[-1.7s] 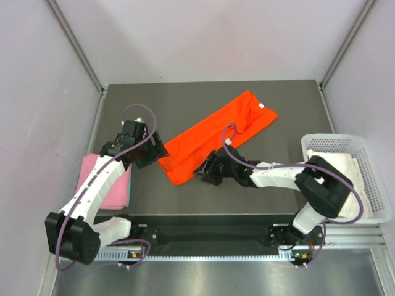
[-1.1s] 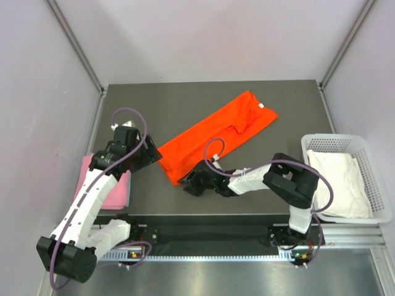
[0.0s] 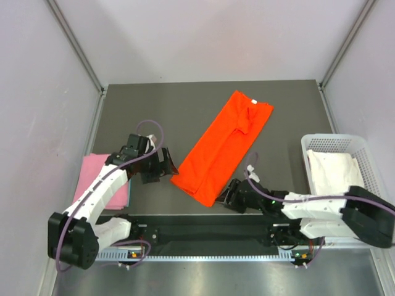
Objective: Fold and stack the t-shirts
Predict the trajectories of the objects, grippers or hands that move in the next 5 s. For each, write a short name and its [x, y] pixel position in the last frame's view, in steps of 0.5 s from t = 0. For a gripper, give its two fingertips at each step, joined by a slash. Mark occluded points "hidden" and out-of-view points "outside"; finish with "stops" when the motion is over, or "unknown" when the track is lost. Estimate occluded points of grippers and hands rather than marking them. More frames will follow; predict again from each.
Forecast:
robot's left gripper: [160, 180]/[178, 173] [169, 174]/[183, 170] [168, 177]/[184, 172] [172, 174]/[180, 172] [178, 179]/[178, 179] [183, 192]/[187, 190] [176, 193]/[188, 187] [181, 193]/[191, 189] [184, 191]/[192, 188] [188, 190]/[188, 190] [191, 201]/[191, 201]
robot's right gripper: [217, 199]/[225, 203] [248, 153]/[261, 159] [250, 115]/[262, 119] [264, 118]/[276, 123] [265, 107]/[266, 107] [252, 96]/[253, 97] [253, 105]/[261, 108] [243, 163]/[251, 165] [233, 199]/[240, 201] [235, 202]/[235, 203] [242, 206]/[244, 207]

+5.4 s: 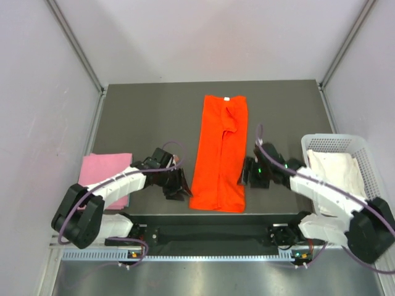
orange t-shirt: [221, 155] [221, 155] [221, 155] [221, 155] [221, 155] [221, 155] [221, 154] [222, 151] [224, 146] stops
robot's left gripper: [184, 199]/[192, 196] [188, 183]/[195, 181] [183, 183]/[189, 180] [179, 181]/[184, 179] [178, 180]/[186, 176] [182, 173]/[189, 169] [184, 174]/[190, 169] [186, 168]/[192, 163] [186, 171]/[194, 164] [187, 192]/[196, 186] [189, 200]/[198, 193]
robot's right gripper: [239, 182]/[251, 185] [220, 115]/[221, 115] [218, 110]/[219, 111] [240, 108]/[241, 108] [239, 106]/[246, 107] [243, 100]/[252, 102] [240, 101]/[244, 102] [245, 96]/[245, 96] [246, 92]/[255, 97] [254, 137]/[266, 141] [244, 187]/[253, 191]

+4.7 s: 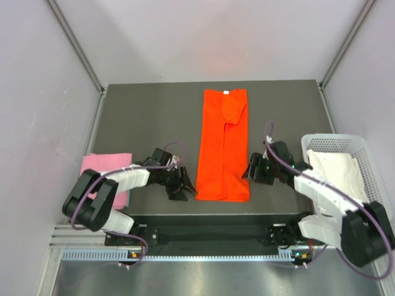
orange t-shirt: [224, 146] [224, 146] [224, 146] [224, 146] [224, 140] [225, 128] [225, 125] stops
robot's left gripper: [188, 199]/[197, 193] [191, 199]/[197, 195] [194, 200]/[200, 195] [197, 197]/[197, 197] [203, 178]/[203, 178] [208, 140]/[208, 140] [206, 125]/[206, 125] [206, 122]/[206, 122] [198, 117]/[203, 112] [202, 137]/[209, 133] [196, 136]/[206, 133]
robot's right gripper: [244, 176]/[255, 179] [245, 194]/[254, 198] [243, 195]/[249, 198] [246, 198]/[247, 199] [245, 182]/[245, 182] [249, 139]/[249, 139] [246, 129]/[246, 129] [248, 128]/[248, 128] [250, 113]/[255, 117] [252, 137]/[256, 140] [248, 143]/[253, 145]

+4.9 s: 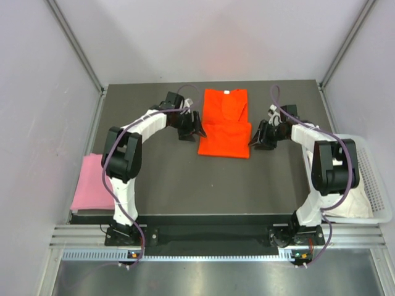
robot's left gripper: [196, 140]/[206, 136] [199, 131]/[206, 128] [203, 127]/[208, 125] [202, 124]/[206, 122] [196, 128]/[201, 125] [213, 141]/[216, 140] [201, 143]/[208, 140] [195, 154]/[202, 149] [191, 153]/[199, 147] [193, 128]/[199, 123] [200, 123]/[204, 120]
robot's right gripper: [249, 145]/[254, 148] [247, 128]/[251, 130] [247, 126]/[251, 128] [248, 122]/[252, 123] [249, 122]/[253, 124] [225, 150]/[227, 151] [244, 142]/[248, 145] [250, 135]/[254, 138] [252, 127]/[256, 130] [249, 124]/[251, 126] [248, 124]/[250, 126]

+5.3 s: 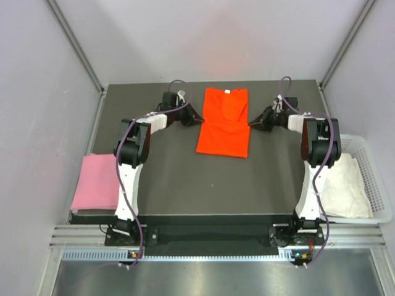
robot's left gripper: [203, 121]/[204, 120] [203, 120]/[203, 120] [202, 114]/[202, 114] [199, 116]/[203, 113] [206, 127]/[209, 125] [211, 145]/[214, 143] [202, 148]/[205, 147] [201, 142]/[204, 140] [205, 145]/[207, 144] [195, 145]/[202, 141] [184, 157]/[193, 147]
robot's right gripper: [249, 125]/[249, 125] [249, 122]/[249, 122] [248, 113]/[248, 113] [251, 113]/[253, 115] [238, 125]/[240, 126] [222, 148]/[223, 148] [237, 156]/[238, 157] [241, 148]/[242, 148] [235, 149]/[236, 150] [244, 146]/[247, 147] [252, 140]/[268, 146]

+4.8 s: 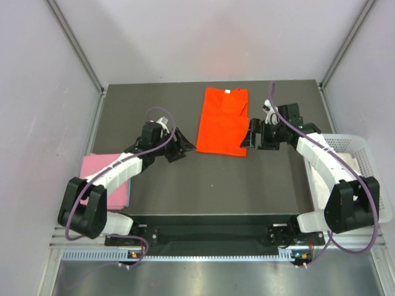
orange t-shirt: [224, 122] [224, 122] [224, 122] [224, 122] [224, 122] [224, 122] [224, 122] [222, 128] [217, 143] [215, 162] [214, 157]
robot's left gripper: [186, 155]/[196, 148] [187, 157]/[193, 148] [192, 157]/[196, 149] [193, 154]/[196, 146] [193, 154]/[197, 146] [196, 153]/[200, 145] [198, 151]/[200, 147] [198, 150]/[198, 150] [195, 170]/[195, 170] [194, 193]/[194, 193] [194, 177]/[194, 177]
robot's right gripper: [241, 146]/[258, 148] [249, 146]/[261, 157] [240, 156]/[246, 165] [245, 150]/[248, 158] [244, 150]/[246, 156] [244, 154]/[244, 154] [243, 154]/[243, 154] [242, 154]/[242, 154] [246, 166]/[246, 166] [243, 193]/[243, 193] [243, 182]/[243, 182]

